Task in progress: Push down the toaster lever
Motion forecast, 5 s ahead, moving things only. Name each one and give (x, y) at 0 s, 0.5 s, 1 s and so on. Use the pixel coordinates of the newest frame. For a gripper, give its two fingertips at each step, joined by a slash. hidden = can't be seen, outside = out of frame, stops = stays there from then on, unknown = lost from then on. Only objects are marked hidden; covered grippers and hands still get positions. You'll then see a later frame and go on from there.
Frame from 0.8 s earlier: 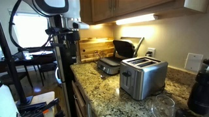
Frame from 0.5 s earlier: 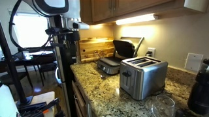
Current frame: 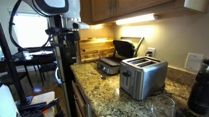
gripper: (75, 62)/(75, 57) (75, 62)/(75, 57) (75, 62)/(75, 57) (75, 62)/(75, 57) (75, 62)/(75, 57) (75, 62)/(75, 57) (80, 63)/(79, 58) (96, 63)/(91, 59) (109, 63)/(101, 59) (109, 63)/(101, 58) (111, 62)/(103, 58)

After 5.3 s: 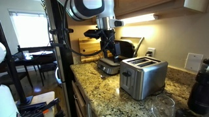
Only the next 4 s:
black toaster lever: (126, 74) (126, 74) (126, 74) (126, 74) (126, 75) (126, 78) (126, 81) stops
gripper: (115, 62)/(107, 58) (120, 66)/(114, 63) (124, 68)/(123, 67) (124, 71)/(123, 71) (125, 73)/(124, 73) (125, 76)/(124, 76) (125, 83)/(125, 83) (125, 82)/(125, 82) (124, 72)/(123, 72)

